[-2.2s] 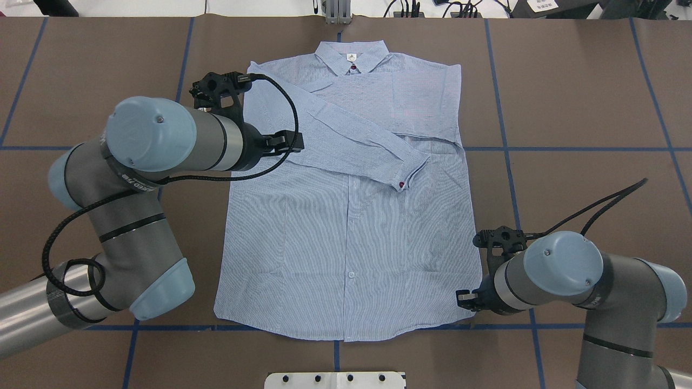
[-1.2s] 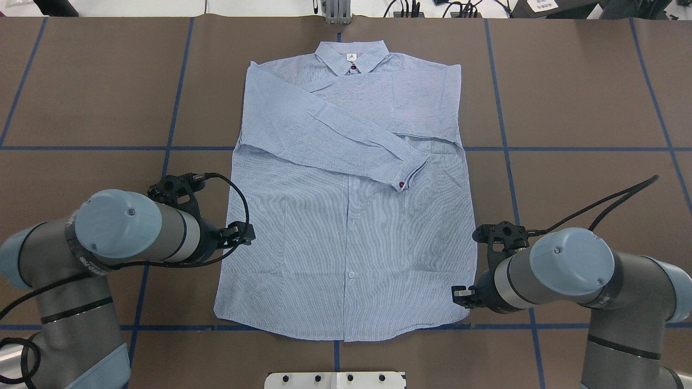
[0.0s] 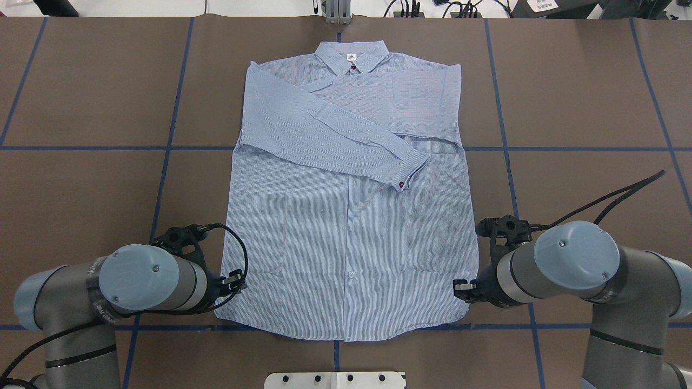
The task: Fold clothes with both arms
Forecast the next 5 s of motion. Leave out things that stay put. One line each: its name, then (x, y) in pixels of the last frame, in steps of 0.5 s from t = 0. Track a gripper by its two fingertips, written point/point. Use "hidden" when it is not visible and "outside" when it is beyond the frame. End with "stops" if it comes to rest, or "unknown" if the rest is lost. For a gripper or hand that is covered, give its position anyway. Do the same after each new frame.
light blue striped shirt: (349, 197) (349, 197) (349, 197) (349, 197) (349, 197) (347, 202) (344, 208) (340, 217) (334, 232) (327, 247) (324, 250)
robot's left gripper: (209, 298)/(239, 288) (213, 306)/(236, 298) (212, 307)/(232, 300) (213, 307)/(229, 302) (222, 306)/(223, 306) (217, 309)/(217, 309) (210, 312)/(211, 312) (201, 334)/(202, 334) (192, 373)/(192, 373) outside outside
robot's right gripper: (467, 297)/(468, 297) (468, 295)/(468, 295) (468, 294)/(469, 294) (469, 293)/(470, 293) (470, 292)/(470, 292) (469, 292)/(470, 292) (467, 299)/(468, 299) (465, 311)/(466, 311) (468, 322)/(469, 322) (475, 339)/(475, 339) (470, 333)/(470, 333)

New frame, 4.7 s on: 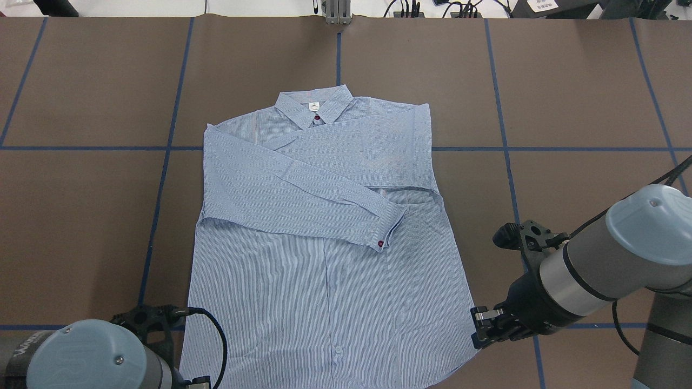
light blue striped shirt: (324, 253) (324, 249) (324, 231) (322, 211) (320, 198) (318, 190) (316, 183) (316, 177) (316, 173) stops
robot's left gripper: outside (182, 374)/(183, 373) (182, 320)/(183, 320) (172, 288)/(173, 288) (167, 258)/(168, 258) (175, 214)/(176, 214) (158, 178)/(159, 178) (173, 164)/(174, 163) (177, 145)/(177, 145) (173, 122)/(173, 122) (186, 116)/(186, 116)
robot's right gripper: (475, 342)/(475, 342) (467, 318)/(468, 318) (470, 273)/(470, 273) (474, 240)/(475, 240) (461, 213)/(462, 213) (451, 167)/(452, 167) (452, 132)/(453, 132) (442, 113)/(443, 113) (429, 94)/(429, 95) (436, 89)/(436, 90) (439, 94)/(439, 94)

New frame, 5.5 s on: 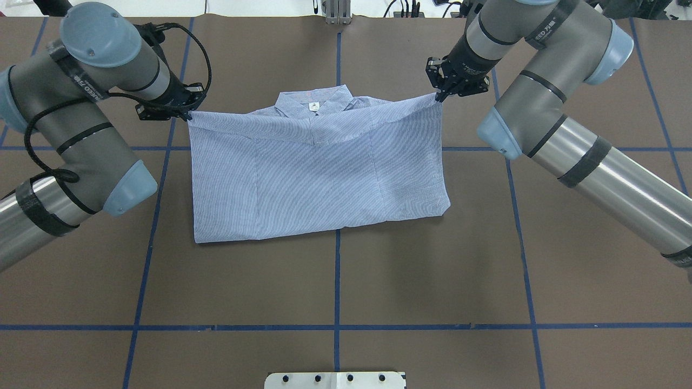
robot's left gripper: (187, 116)/(188, 116) (192, 116)/(192, 116) (193, 116)/(193, 115) (191, 116)/(195, 115) (177, 118)/(206, 107) (171, 116)/(212, 101) stops
robot's right gripper: (438, 98)/(438, 98) (435, 102)/(435, 103) (433, 101)/(433, 101) (431, 98)/(432, 99) (419, 92)/(446, 101) (418, 119)/(454, 131) (431, 169)/(467, 178) (422, 189)/(458, 197) (421, 199)/(449, 204) (438, 206)/(447, 208) (452, 218)/(452, 218)

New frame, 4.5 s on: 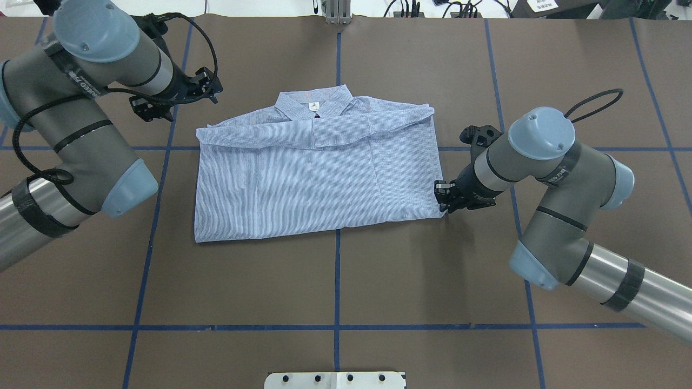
light blue striped shirt: (319, 169) (319, 169) (319, 169) (319, 169) (319, 169) (320, 170) (324, 173) (358, 196) (407, 228) (438, 274) (449, 303)
robot's right gripper: (440, 207)/(448, 209) (452, 219)/(452, 219) (446, 218)/(446, 218) (433, 210)/(455, 214) (426, 204)/(452, 208) (435, 205)/(441, 206) (440, 207)/(441, 207) (474, 238)/(475, 238) (533, 296)/(533, 296) (558, 376)/(559, 376) outside

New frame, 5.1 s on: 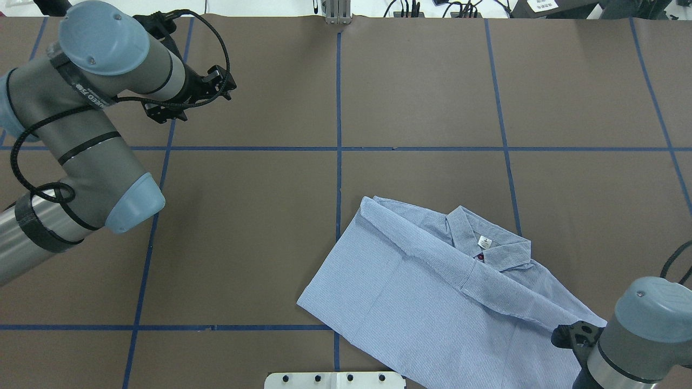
robot's left gripper: (186, 115)/(226, 97) (195, 124)/(235, 107) (216, 145)/(257, 129) (241, 195)/(282, 176) (277, 281)/(316, 258) (281, 297)/(317, 275) (287, 303)/(322, 282) (290, 311)/(326, 291) (293, 310)/(325, 293) stops
robot's right gripper: outside outside (508, 308)/(554, 323) (520, 219)/(561, 233) (532, 173)/(571, 188) (535, 166)/(574, 182) (537, 165)/(575, 181) (539, 163)/(577, 180) (542, 160)/(580, 177) stops

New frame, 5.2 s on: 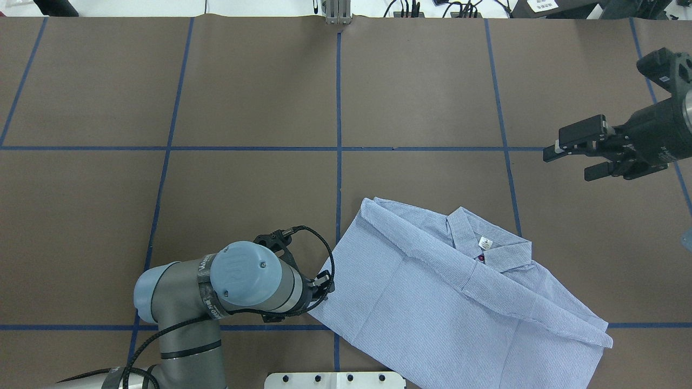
light blue striped shirt: (451, 309) (452, 307) (452, 304) (453, 302) (428, 279) (403, 256) (379, 232) (364, 208) (358, 198) (355, 194) (355, 192)
robot's left gripper: (297, 310)/(325, 294) (307, 305)/(320, 298) (319, 300)/(319, 300) (312, 275)/(312, 275) (297, 234)/(297, 234) (285, 177)/(285, 177) (286, 125)/(286, 125) (286, 99)/(287, 99) (283, 90)/(283, 90) (284, 84)/(284, 84) (287, 80)/(287, 80)
robot's right gripper: (544, 157)/(582, 174) (545, 156)/(583, 173) (548, 153)/(586, 170) (549, 145)/(587, 163) (558, 141)/(576, 150) (563, 124)/(563, 124) (561, 114)/(561, 114) (564, 113)/(564, 113) (566, 108)/(581, 114) (563, 101)/(600, 115) (565, 102)/(602, 116)

